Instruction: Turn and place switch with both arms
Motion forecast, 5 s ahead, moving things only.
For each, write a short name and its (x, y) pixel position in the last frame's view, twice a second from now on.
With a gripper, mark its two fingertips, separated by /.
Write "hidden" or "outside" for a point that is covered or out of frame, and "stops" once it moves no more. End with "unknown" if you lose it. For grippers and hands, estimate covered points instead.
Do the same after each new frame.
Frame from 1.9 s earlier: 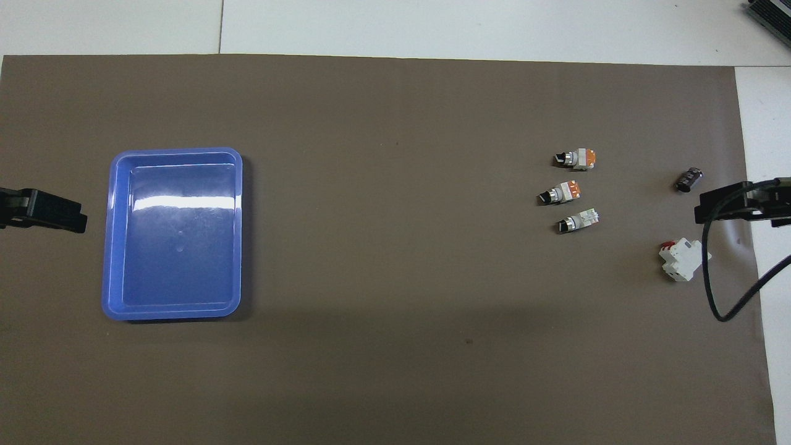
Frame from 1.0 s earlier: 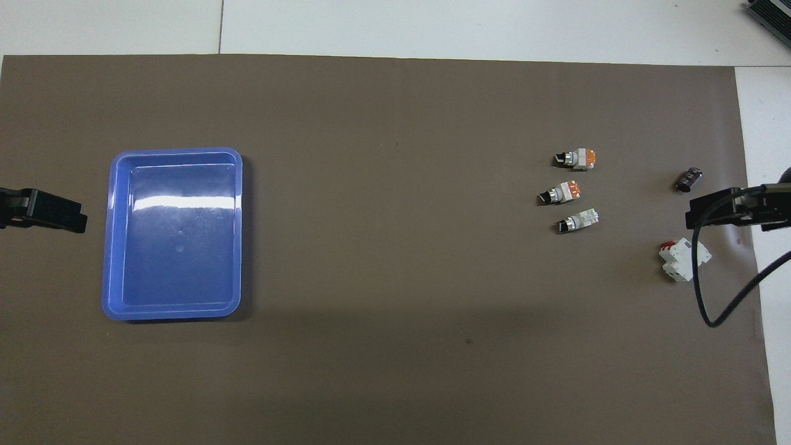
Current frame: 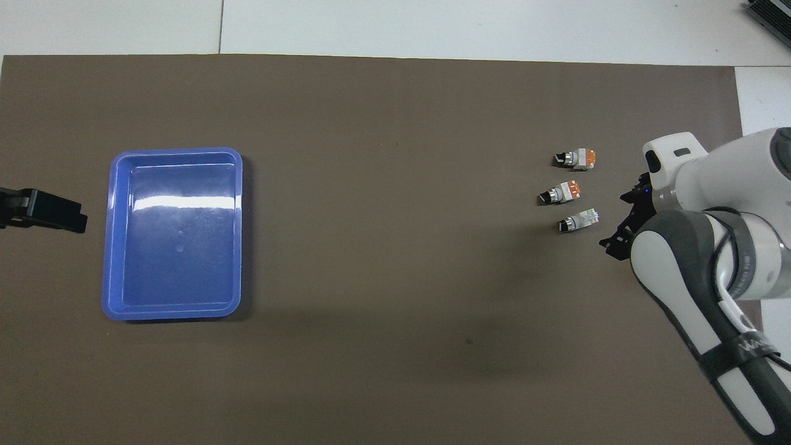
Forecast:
white and green rotary switch: (578, 221) (578, 221) (580, 221) (581, 220) (581, 220) (582, 221) (567, 235) (517, 243) (440, 258) (404, 254) (380, 259)
robot's left gripper: (84, 223)/(10, 219) (84, 223)/(10, 219) (84, 223)/(10, 219) (84, 223)/(10, 219) (84, 223)/(10, 219) (84, 223)/(10, 219) (84, 223)/(10, 219) (84, 231)/(10, 227) (111, 250)/(40, 248) (176, 225)/(117, 252) (271, 206)/(213, 233)
robot's right gripper: (615, 198)/(603, 242) (582, 198)/(589, 241) (593, 212)/(599, 254) (596, 204)/(601, 247) (599, 207)/(596, 249) (595, 221)/(592, 239) (579, 228)/(581, 244) (509, 240)/(512, 257) (442, 249)/(444, 269) (419, 242)/(422, 264) (390, 250)/(392, 273)

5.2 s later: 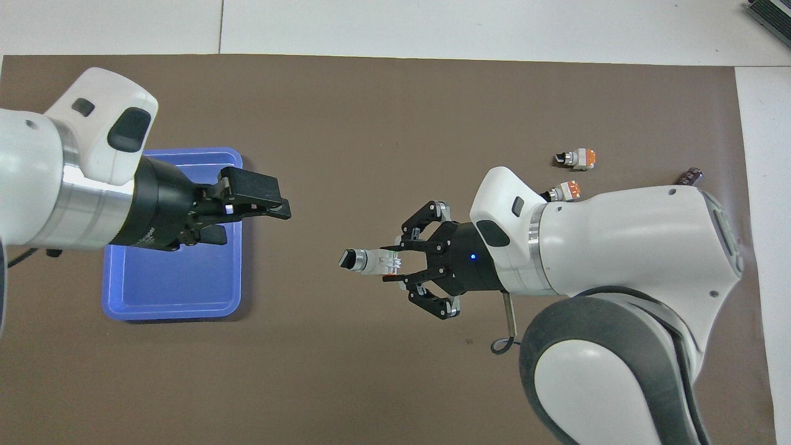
robot's left gripper: (300, 219)/(242, 239) (325, 255)/(290, 248) (331, 271)/(314, 259) (330, 255)/(316, 246) (346, 263)/(332, 252) (346, 264)/(337, 257) (343, 262)/(339, 259) (346, 265)/(341, 265) (360, 254)/(356, 260) (361, 247)/(360, 254) (352, 244)/(351, 252)

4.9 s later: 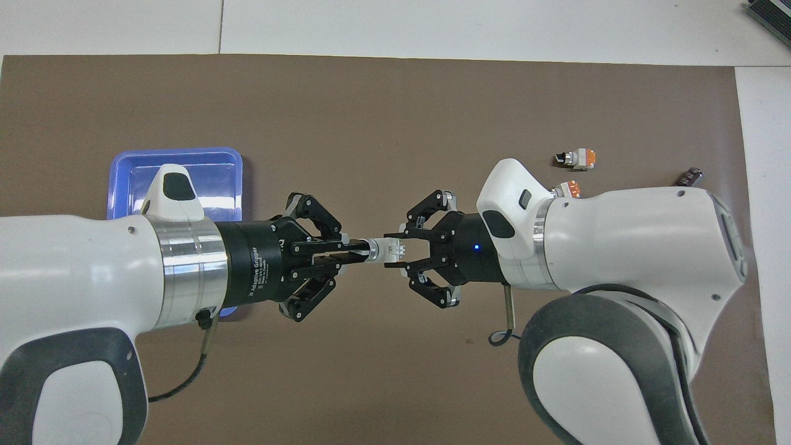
white and green rotary switch: (376, 250) (366, 251) (366, 251) (355, 249) (326, 243) (291, 243) (243, 255) (212, 261) stops
robot's left gripper: (355, 244)/(354, 252) (346, 246)/(345, 253) (344, 247)/(343, 254) (333, 245)/(332, 252) (311, 235)/(310, 242) (268, 239)/(266, 245) (212, 254)/(209, 258) (182, 249)/(179, 253) (184, 251)/(175, 265) (178, 238)/(141, 265) (183, 206)/(133, 217)
robot's right gripper: (389, 237)/(389, 260) (381, 239)/(382, 262) (381, 240)/(381, 263) (378, 240)/(379, 263) (389, 225)/(390, 290) (496, 189)/(492, 250) (562, 141)/(546, 200) (622, 125)/(575, 167) (735, 122)/(671, 143) (785, 198)/(714, 194) (780, 206)/(710, 200)

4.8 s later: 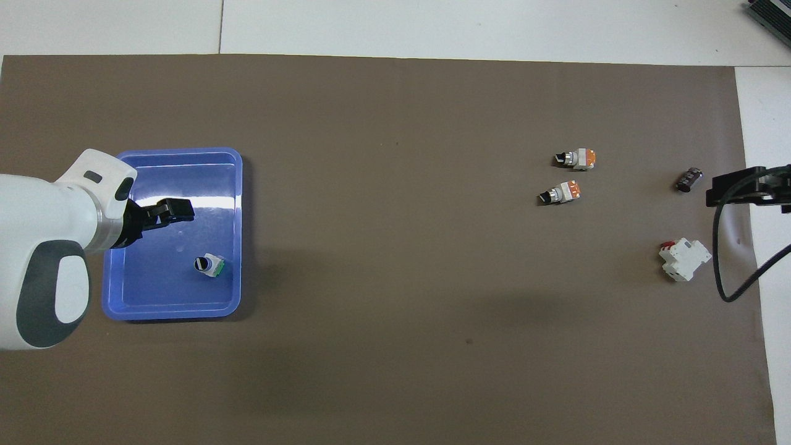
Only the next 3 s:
robot's left gripper: (188, 217)/(141, 232) (156, 188)/(100, 194) (101, 184)/(32, 174) (79, 210)/(7, 197) (57, 223)/outside (58, 230)/outside (58, 231)/outside

